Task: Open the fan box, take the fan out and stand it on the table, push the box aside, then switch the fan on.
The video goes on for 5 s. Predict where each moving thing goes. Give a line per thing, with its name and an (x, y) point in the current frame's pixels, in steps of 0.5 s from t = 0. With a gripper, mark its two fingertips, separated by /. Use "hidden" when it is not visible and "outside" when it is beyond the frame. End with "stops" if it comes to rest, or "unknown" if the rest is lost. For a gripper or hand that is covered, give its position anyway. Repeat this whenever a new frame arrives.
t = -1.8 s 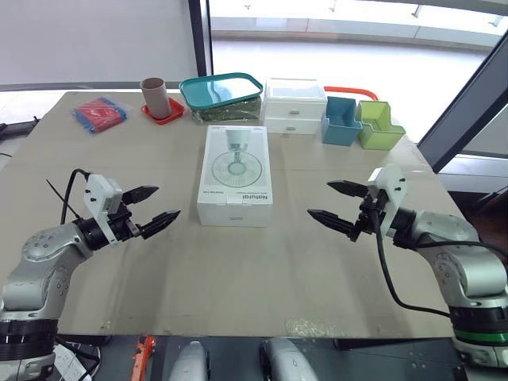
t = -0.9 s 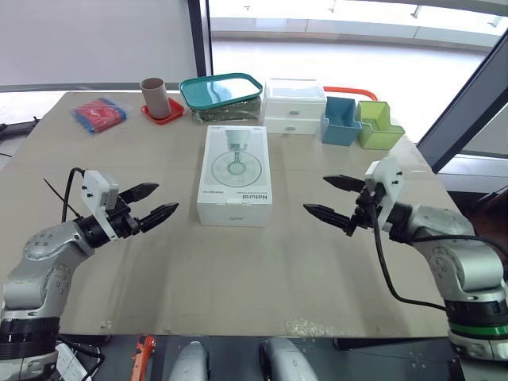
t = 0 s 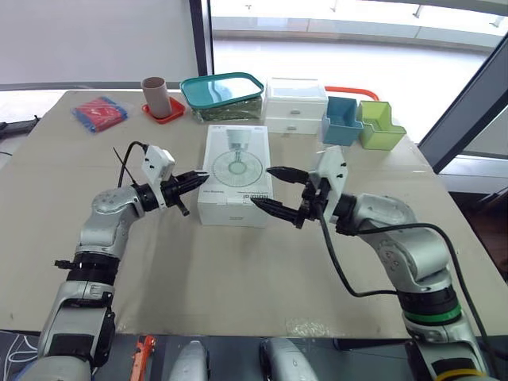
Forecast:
right gripper: (266, 170)/(250, 198) (255, 179)/(243, 209) (250, 178)/(238, 207) (246, 175)/(234, 204) (249, 168)/(235, 196) (256, 164)/(241, 192) (249, 173)/(236, 201) (264, 156)/(246, 179) (275, 173)/(258, 197) (275, 194)/(261, 220) (267, 222)/(257, 250)

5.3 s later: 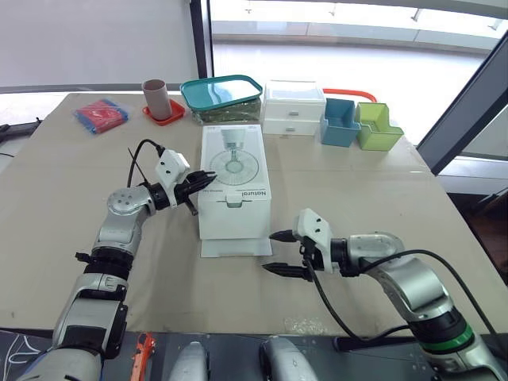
left gripper: (215, 172)/(217, 175) (215, 172)/(217, 175) (212, 174)/(214, 177) (204, 176)/(205, 179) (195, 174)/(197, 177) (191, 172)/(193, 175) (215, 171)/(217, 175) stops
right gripper: (269, 237)/(262, 266) (273, 228)/(262, 253) (268, 223)/(255, 250) (263, 218)/(251, 244) (256, 197)/(243, 217) (250, 179)/(236, 195) (252, 179)/(236, 195) (250, 189)/(247, 194) (257, 202)/(256, 205) (272, 213)/(270, 217) (281, 209)/(280, 212)

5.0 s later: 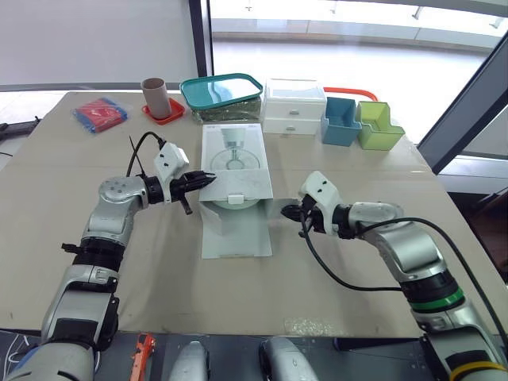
left gripper: (215, 174)/(217, 177) (214, 174)/(216, 177) (213, 172)/(214, 175) (212, 173)/(214, 176) (212, 173)/(213, 177) (215, 177)/(216, 181) (215, 190)/(215, 194) (197, 209)/(197, 213) (183, 223)/(182, 227) (184, 214)/(184, 217) (191, 202)/(192, 206)
right gripper: (282, 209)/(281, 212) (275, 195)/(274, 198) (268, 194)/(268, 198) (279, 191)/(278, 194) (263, 180)/(262, 183) (260, 182)/(258, 184) stops

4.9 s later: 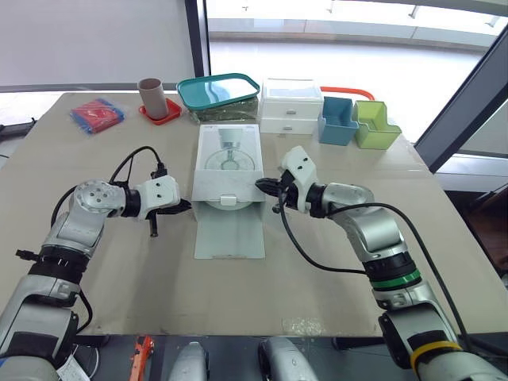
left gripper: (190, 204)/(191, 207) (194, 196)/(194, 200) (190, 199)/(190, 203) (208, 215)/(210, 219) (226, 230)/(236, 237) (219, 224)/(234, 232) (224, 209)/(227, 212) (233, 210)/(235, 213) (238, 208)/(239, 212) (239, 205)/(241, 209) (239, 202)/(239, 207)

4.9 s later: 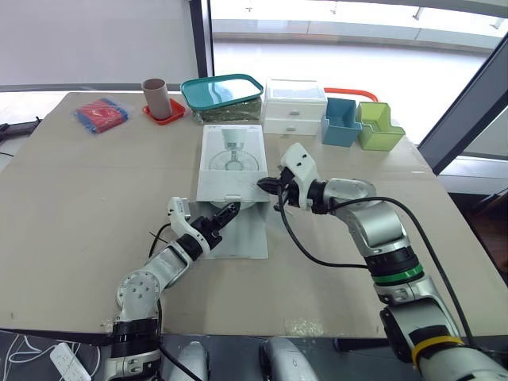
white cardboard fan box: (233, 191) (233, 190) (231, 190) (226, 194) (222, 197) stops
mint green desk fan: (233, 179) (234, 178) (233, 179) (228, 186) (222, 193) (222, 203) (222, 210) (220, 206) (221, 207) (221, 208) (220, 221)
left gripper: (239, 202)/(240, 207) (238, 202)/(238, 207) (233, 202)/(233, 206) (225, 212)/(225, 217) (217, 223)/(217, 228) (216, 238)/(214, 244) (220, 246)/(219, 250) (198, 229)/(196, 237) (198, 229)/(196, 239) (202, 224)/(199, 234) (201, 241)/(198, 252)

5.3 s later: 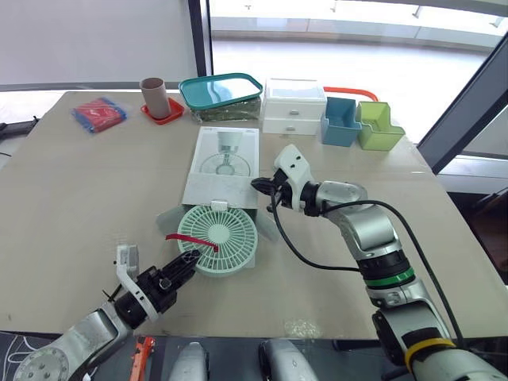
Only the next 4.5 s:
mint green desk fan: (219, 229) (213, 241) (206, 243) (206, 244) (206, 244) (206, 244) (206, 244) (208, 242) (209, 243) (208, 248)
left gripper: (200, 252)/(197, 263) (192, 268)/(190, 282) (181, 274)/(180, 288) (159, 279)/(159, 285) (151, 263)/(155, 280) (143, 246)/(151, 275) (152, 239)/(160, 271) (177, 244)/(177, 270) (183, 250)/(179, 271) (182, 256)/(178, 277)
right gripper: (252, 180)/(251, 183) (252, 180)/(250, 183) (251, 180)/(249, 183) (249, 182)/(247, 185) (255, 196)/(254, 199) (261, 210)/(260, 214) (264, 218)/(264, 222) stops

